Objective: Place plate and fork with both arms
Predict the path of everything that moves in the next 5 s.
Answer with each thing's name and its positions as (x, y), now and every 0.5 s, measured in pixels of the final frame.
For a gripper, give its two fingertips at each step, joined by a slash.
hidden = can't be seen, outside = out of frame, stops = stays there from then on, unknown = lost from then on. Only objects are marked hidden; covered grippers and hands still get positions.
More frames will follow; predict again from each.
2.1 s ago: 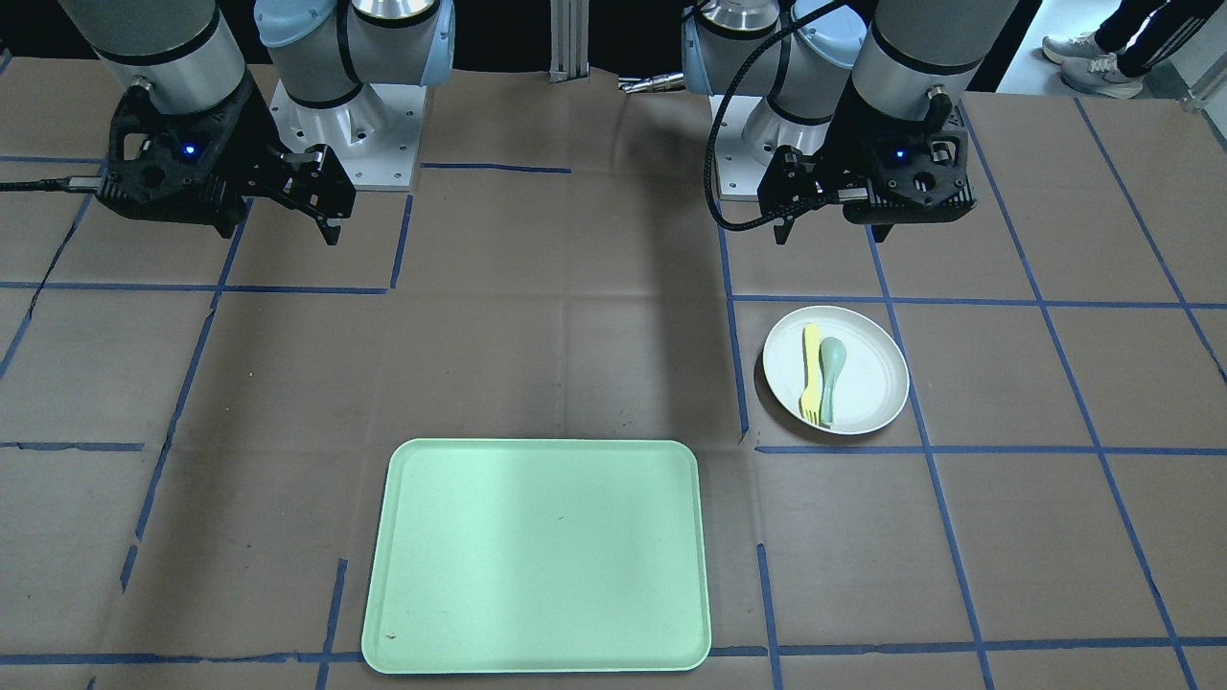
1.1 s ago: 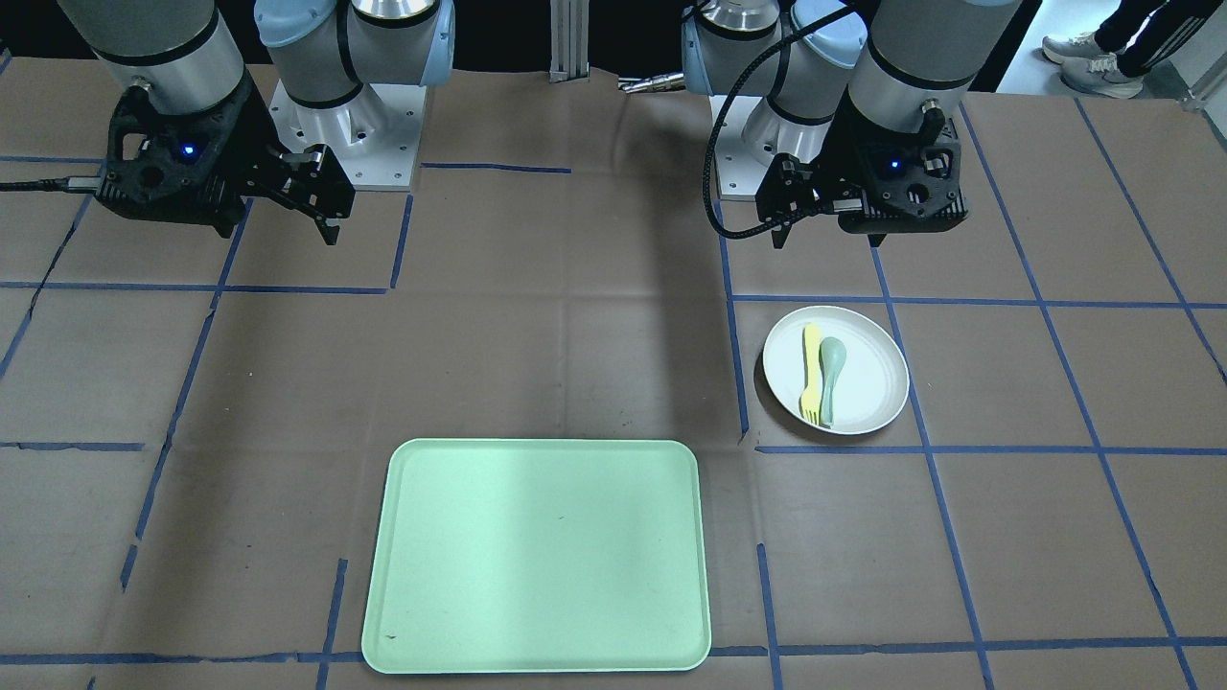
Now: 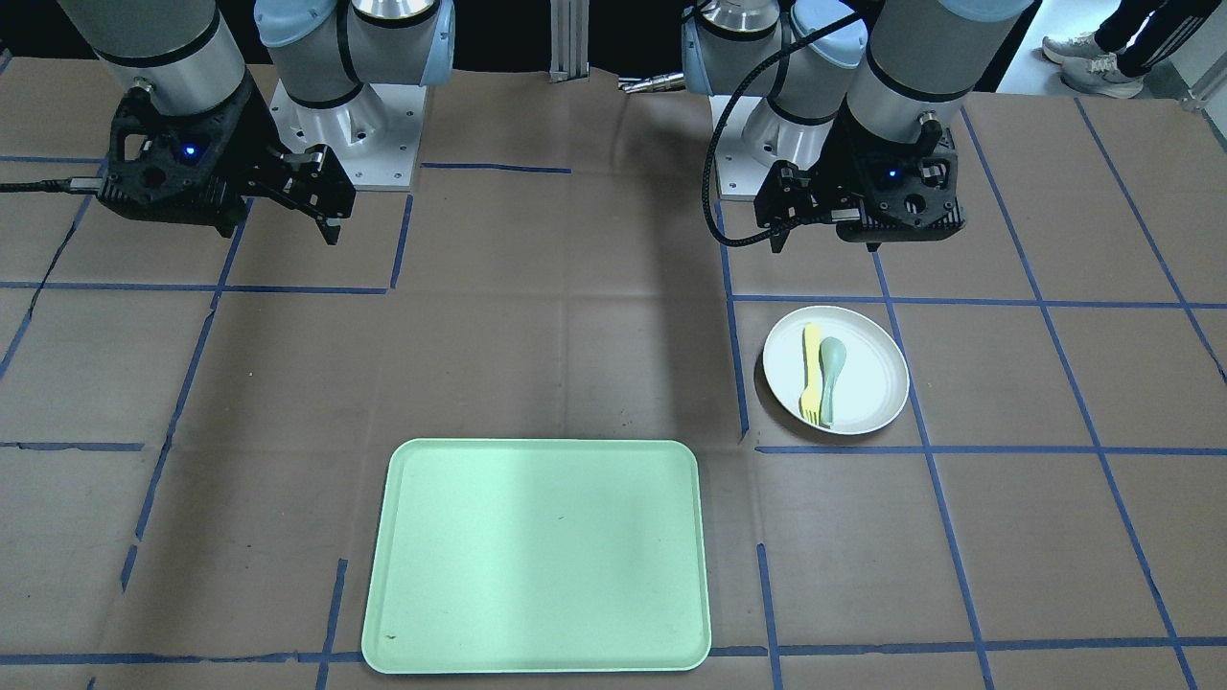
robot's left gripper: (863, 248)/(778, 249) (874, 269)/(791, 271) (909, 301)/(833, 303) (932, 346)/(861, 339) (928, 404)/(864, 382) (922, 415)/(866, 383) (929, 404)/(875, 374) (921, 404)/(871, 375) (915, 404)/(872, 379) (904, 401)/(881, 387) (901, 402)/(884, 392)

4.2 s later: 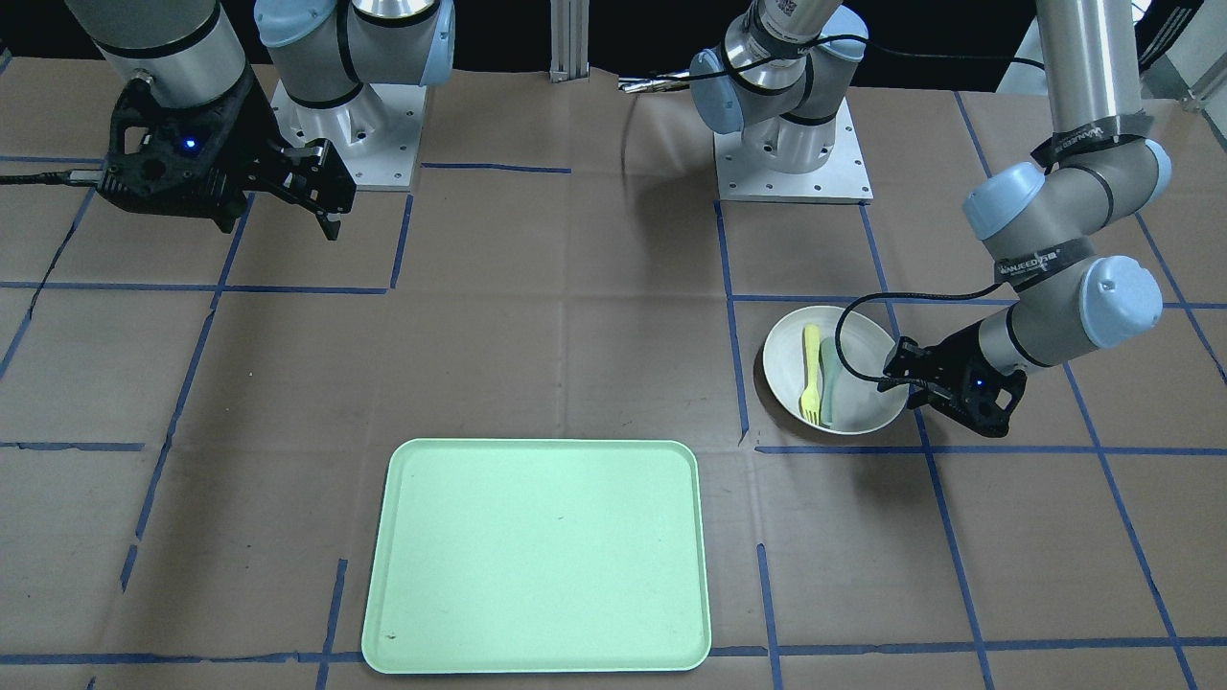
white round plate: (836, 370) (835, 370) (833, 370) (832, 370) (802, 380) (768, 391) (735, 402) (685, 436) (632, 475) (578, 514) (561, 528)
yellow plastic fork: (811, 374) (810, 374) (810, 374) (809, 374) (779, 386) (745, 400) (712, 413) (663, 447) (611, 486) (559, 524) (542, 538)
grey-green spoon: (830, 380) (829, 380) (828, 380) (826, 380) (797, 390) (765, 402) (733, 414) (684, 447) (632, 485) (580, 522) (563, 536)
robot's left gripper: (909, 402)/(876, 383) (903, 401)/(882, 389) (899, 401)/(885, 393) (896, 398)/(891, 395) (888, 401)/(886, 400) (869, 397)/(867, 396) (800, 416)/(797, 416) (715, 467)/(712, 466) (661, 499)/(659, 499) (651, 515)/(648, 515) (638, 534)/(635, 533)

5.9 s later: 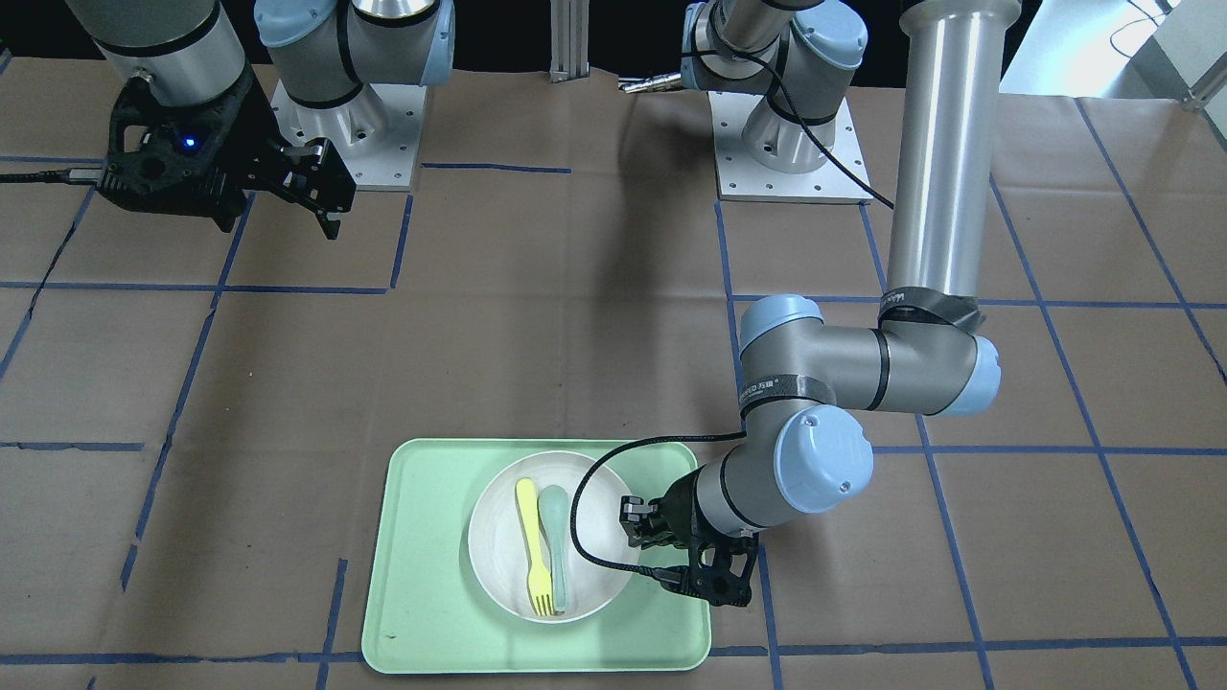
robot's left gripper: (639, 539)/(631, 537) (679, 507)/(622, 493) (765, 368)/(686, 354) (832, 233)/(745, 225) (853, 190)/(768, 186) (857, 173)/(774, 171) (863, 167)/(780, 166) (859, 184)/(776, 181) stops
robot's right gripper: (334, 237)/(239, 230) (333, 238)/(237, 231) (330, 240)/(233, 234) (355, 243)/(260, 240) (399, 284)/(306, 283) (493, 378)/(396, 372) (559, 423)/(470, 419) (564, 475)/(482, 472) (566, 512)/(490, 510) (550, 520)/(506, 519) (546, 527)/(512, 526)

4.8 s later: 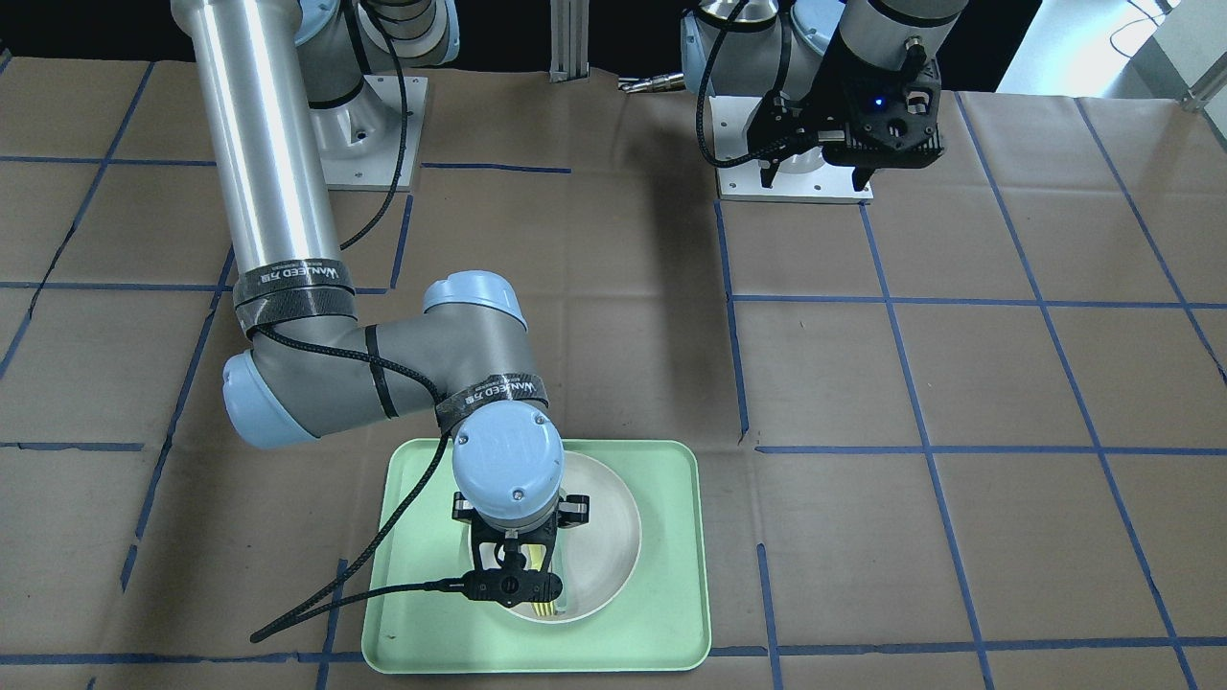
yellow plastic fork: (535, 546) (535, 546) (535, 546) (535, 546) (535, 546) (533, 546) (529, 546) (527, 546) (527, 546) (520, 541) (501, 529)
robot's right gripper: (547, 521)/(508, 520) (548, 534)/(513, 533) (545, 540)/(509, 538) (542, 541)/(507, 540) (545, 541)/(510, 540) (548, 536)/(513, 535) (543, 537)/(513, 536) (534, 539)/(521, 539) (535, 540)/(522, 540) (535, 535)/(521, 534) (521, 508)/(507, 508)

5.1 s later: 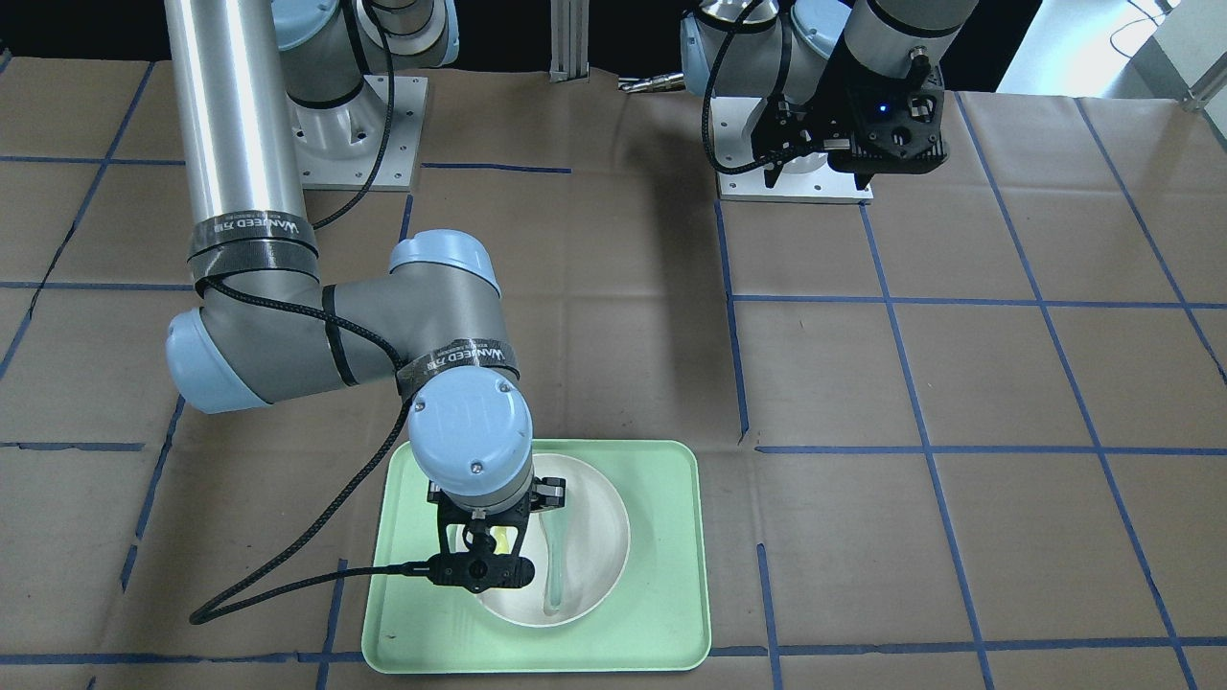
yellow plastic fork: (498, 527) (451, 533) (417, 540) (415, 550) stops
robot's right gripper: (518, 507)/(504, 506) (456, 514)/(442, 513) (429, 531)/(416, 529) (429, 541)/(414, 540) (445, 540)/(379, 534) (414, 471)/(329, 468) (332, 337)/(237, 338) (324, 226)/(230, 226) (334, 214)/(242, 213) (341, 227)/(248, 225) (340, 228)/(246, 226)

